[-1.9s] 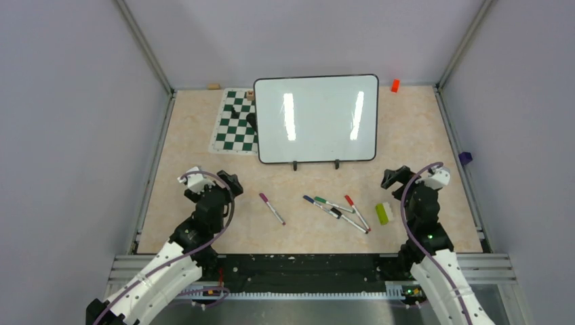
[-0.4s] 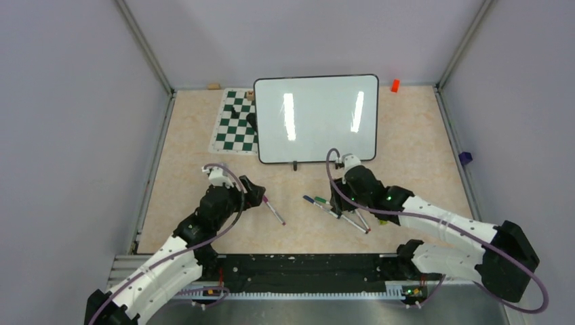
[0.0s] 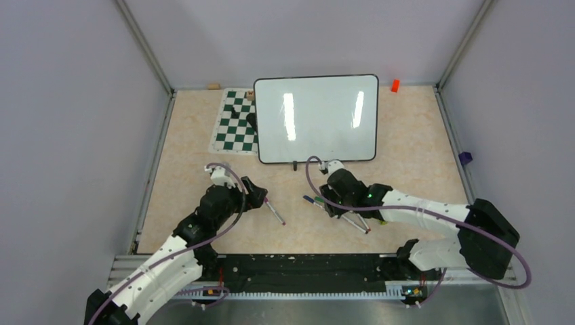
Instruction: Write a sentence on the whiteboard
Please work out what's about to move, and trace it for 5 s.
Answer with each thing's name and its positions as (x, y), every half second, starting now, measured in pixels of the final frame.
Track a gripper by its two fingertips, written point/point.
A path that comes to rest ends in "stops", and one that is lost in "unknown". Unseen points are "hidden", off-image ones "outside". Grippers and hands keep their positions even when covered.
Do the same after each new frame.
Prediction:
blue marker: (321, 207) (321, 207) (312, 205) (302, 202) stops
black marker: (349, 221) (349, 221) (349, 221) (349, 221) (349, 221) (349, 221) (349, 221) (349, 221) (323, 236) (297, 251) (297, 251)
red marker: (358, 213) (358, 213) (358, 213) (358, 213) (358, 213) (358, 213) (358, 213) (358, 213) (357, 211) (346, 201) (323, 195)
red marker cap: hidden hidden hidden (349, 199) (349, 199) (349, 199) (349, 199) hidden hidden hidden (317, 179)
robot's left gripper: (246, 194)/(266, 190) (244, 190)/(263, 187) (240, 190)/(259, 187) (239, 194)/(259, 190) (242, 195)/(262, 191) (248, 198)/(267, 194) (252, 199)/(272, 193) (251, 196)/(271, 190) (251, 195)/(270, 190) (268, 188)/(285, 183) (300, 182)/(309, 175)
robot's right gripper: (326, 208)/(335, 203) (314, 206)/(321, 202) (308, 202)/(311, 201) (296, 197)/(301, 194) (311, 200)/(322, 193) (333, 210)/(344, 205) (346, 206)/(357, 204) (354, 205)/(362, 205) (353, 206)/(354, 206) (349, 190)/(350, 190) (317, 187)/(318, 187)

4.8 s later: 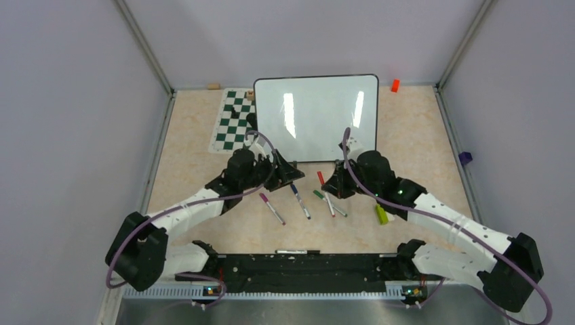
red marker: (326, 194) (316, 197) (314, 196) (316, 176) (316, 160) (325, 170) (334, 181) (342, 190) (350, 194) hidden hidden
red marker cap: (321, 178) (310, 182) (309, 181) (306, 161) (302, 145) (282, 153) (262, 161) (243, 177) (243, 203) stops
robot's left gripper: (293, 181)/(304, 174) (309, 178)/(315, 173) (313, 176)/(313, 176) (308, 153)/(308, 153) (305, 140)/(304, 139) (303, 137)/(303, 137) (260, 128)/(260, 127) (241, 173)/(242, 172) (242, 201)/(243, 200) (247, 205)/(248, 204) (244, 206)/(248, 203)
robot's right gripper: (324, 186)/(324, 185) (312, 187)/(312, 187) (309, 185)/(310, 184) (310, 170)/(320, 166) (306, 156)/(310, 155) (310, 151)/(311, 151) (326, 170)/(327, 170) (337, 187)/(338, 187) (344, 191)/(346, 191) (347, 186)/(349, 186) (350, 184)/(352, 185)

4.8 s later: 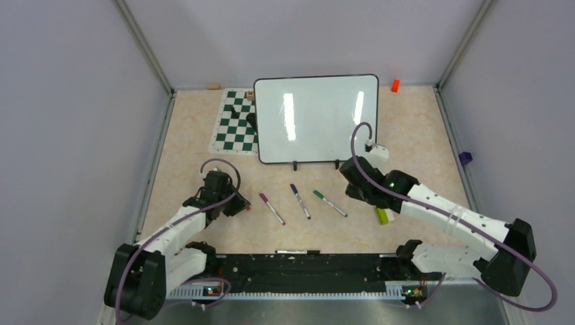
red marker: hidden hidden hidden hidden hidden (354, 173) (352, 171) (353, 165) (379, 138) (405, 121) hidden
robot's left gripper: (246, 206)/(249, 203) (240, 209)/(247, 203) (239, 203)/(248, 197) (242, 199)/(251, 194) (245, 187)/(262, 182) (243, 178)/(254, 175) (238, 167)/(258, 162) (229, 150)/(248, 146) (238, 132)/(249, 129) (250, 124)/(253, 123) (262, 126)/(263, 126)
robot's right gripper: (350, 186)/(352, 187) (351, 187)/(353, 188) (353, 197)/(355, 197) (353, 197)/(355, 197) (349, 191)/(351, 191) (347, 168)/(349, 168) (347, 168)/(349, 168) (344, 163)/(346, 162) (377, 130)/(379, 130) (406, 115)/(408, 116) (398, 116)/(399, 118)

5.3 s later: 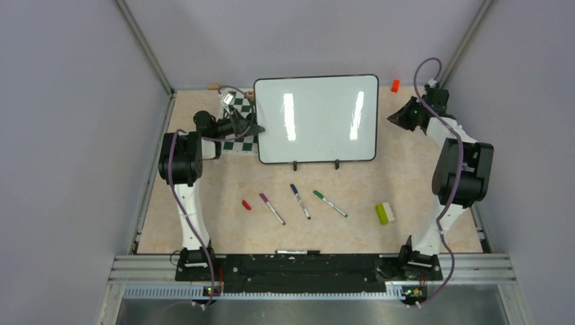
whiteboard: (316, 118) (316, 118) (316, 119) (317, 123) (317, 124) (320, 130) (319, 137) stops
robot's left gripper: (263, 129)/(264, 128) (265, 131)/(265, 131) (266, 133)/(266, 133) (266, 137)/(266, 137) (266, 139)/(266, 139) (267, 144)/(267, 144) (267, 151)/(267, 151) (272, 151)/(272, 157) (261, 146)/(266, 153) (243, 138)/(256, 144) (222, 142)/(240, 140)
robot's right gripper: (389, 119)/(391, 120) (378, 123)/(379, 124) (371, 131)/(372, 132) (374, 130)/(375, 131) (374, 128)/(375, 129) (373, 134)/(374, 135) (374, 134)/(375, 135) (372, 136)/(373, 137) (384, 135)/(385, 136) (407, 122)/(408, 123) (415, 117)/(416, 118)

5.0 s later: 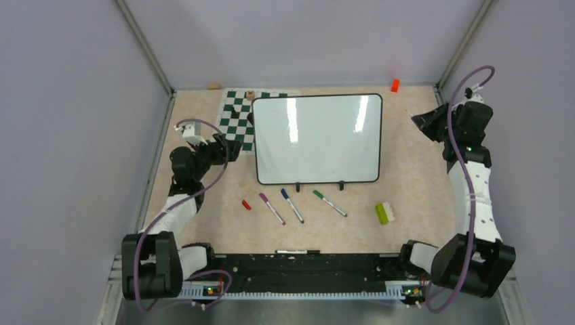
red marker: (421, 126) (403, 135) (404, 144) (401, 153) (401, 153) (401, 154) (404, 155) (408, 156) (410, 157) (410, 155) (406, 146)
robot's left gripper: (224, 143)/(242, 140) (242, 142)/(256, 145) (253, 146)/(263, 151) (268, 154)/(277, 162) (269, 160)/(279, 168) (272, 161)/(282, 170) (276, 163)/(285, 172) (261, 160)/(270, 166) (260, 153)/(269, 161) (254, 153)/(266, 160) (250, 150)/(263, 157)
robot's right gripper: (415, 118)/(416, 119) (397, 128)/(398, 129) (398, 137)/(400, 138) (394, 146)/(396, 147) (394, 147)/(396, 147) (394, 147)/(396, 148) (393, 149)/(395, 150) (401, 150)/(403, 151) (404, 150)/(406, 151) (403, 148)/(405, 148) (405, 139)/(407, 140)

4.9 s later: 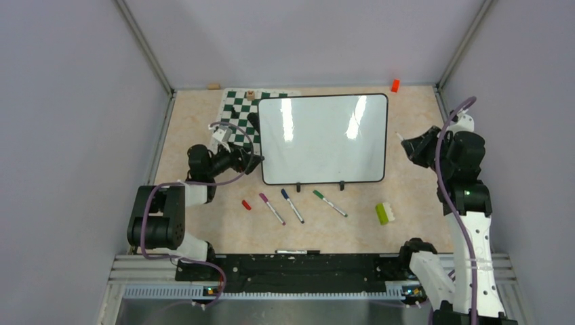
red marker: (411, 148) (386, 138) hidden hidden hidden hidden hidden hidden hidden hidden hidden
robot's left gripper: (251, 149)/(263, 156) (250, 149)/(263, 157) (252, 149)/(264, 157) (253, 150)/(266, 159) (257, 148)/(267, 157) (258, 149)/(268, 158) (260, 148)/(268, 156) (266, 147)/(269, 151) (268, 145)/(271, 152) (271, 147)/(271, 149) (273, 150)/(273, 150)
robot's right gripper: (404, 141)/(406, 142) (382, 132)/(384, 133) (323, 142)/(325, 142) (333, 155)/(336, 154) (327, 158)/(329, 157) (319, 158)/(321, 157) (318, 158)/(320, 157) (311, 145)/(313, 145) (299, 132)/(301, 131) (288, 123)/(291, 122) (290, 122)/(292, 122)

